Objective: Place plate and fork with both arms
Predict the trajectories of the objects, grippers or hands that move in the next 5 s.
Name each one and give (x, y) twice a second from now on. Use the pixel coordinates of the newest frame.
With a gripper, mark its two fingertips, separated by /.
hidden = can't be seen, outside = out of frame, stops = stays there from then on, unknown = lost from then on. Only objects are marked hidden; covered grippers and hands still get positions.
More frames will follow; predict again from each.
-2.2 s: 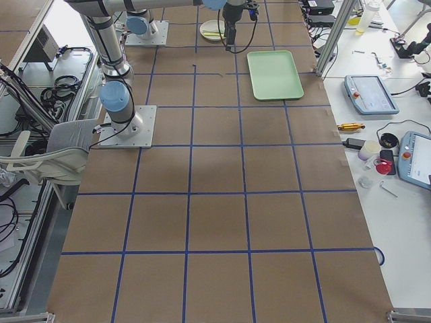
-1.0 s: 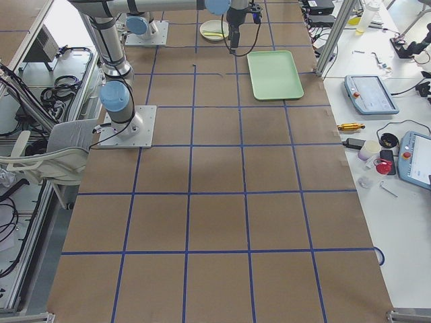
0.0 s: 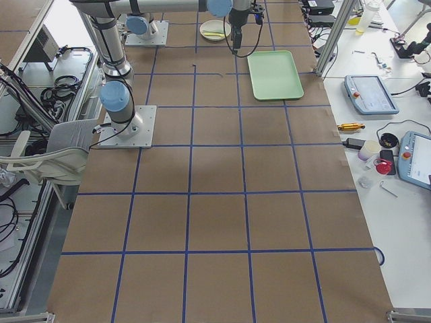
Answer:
white round plate: (215, 30) (215, 30) (215, 30) (215, 30) (215, 30) (217, 30) hidden hidden (260, 28) (265, 40) (271, 56)
yellow plastic fork: (215, 34) (215, 34) (215, 34) (215, 34) (215, 34) (217, 34) hidden hidden (259, 32) (265, 45) (271, 61)
pale green spoon: (213, 30) (213, 30) (213, 30) (213, 30) (213, 30) (215, 30) hidden hidden (257, 28) (262, 40) (268, 56)
robot's left gripper: outside outside outside (220, 6)/(221, 13) (216, 15)/(217, 21) (216, 18)/(217, 20) (220, 14)/(220, 15) (228, 6)/(228, 7) (244, 13)/(245, 13) (262, 32)/(262, 32) (269, 49)/(269, 49)
robot's right gripper: (233, 41)/(234, 54) (233, 42)/(234, 55) (233, 46)/(233, 59) (230, 51)/(231, 64) stops

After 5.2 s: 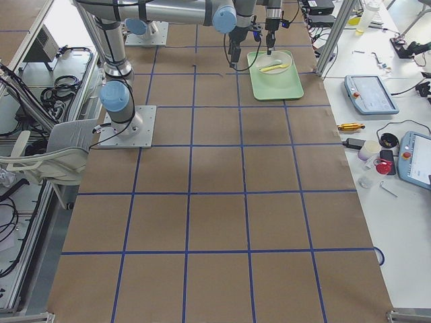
yellow plastic fork: (274, 67) (273, 73) (272, 76) stops
robot's left gripper: (269, 52)/(269, 52) (268, 57)/(268, 57) (267, 57)/(269, 59) (266, 35)/(268, 41) (249, 10)/(251, 18) (240, 2)/(242, 11) (238, 2)/(239, 11) (236, 4)/(237, 13) stops
robot's right gripper: (230, 55)/(231, 67) (230, 56)/(231, 69) (230, 56)/(232, 68) (245, 58)/(246, 71) (259, 58)/(260, 71) (266, 61)/(268, 70) (265, 68)/(268, 75) (268, 71)/(270, 77) stops

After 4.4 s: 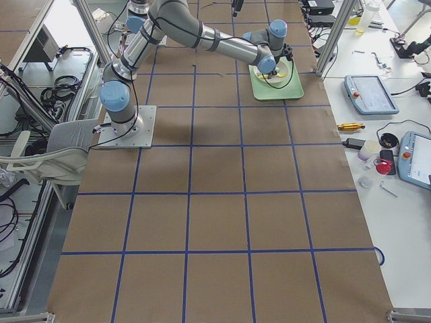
yellow plastic fork: (272, 76) (272, 76) (272, 76) (272, 76) (276, 76) (280, 76) (280, 80) (279, 85) (277, 90) stops
robot's left gripper: (234, 5)/(235, 14) (234, 5)/(235, 14) (234, 5)/(235, 14) (234, 5)/(235, 14) (234, 5)/(235, 14) (234, 5)/(235, 14) (234, 5)/(235, 14) (234, 6)/(235, 15) (234, 6)/(235, 15) outside/(239, 8) outside/(238, 4)
robot's right gripper: (268, 74)/(269, 78) (267, 74)/(268, 78) (266, 75)/(268, 79) (267, 75)/(268, 78) (268, 71)/(269, 74) (274, 72)/(274, 75) (274, 82)/(275, 85) (272, 87)/(273, 90) (270, 81)/(272, 92) (259, 61)/(261, 74) (242, 44)/(244, 57)

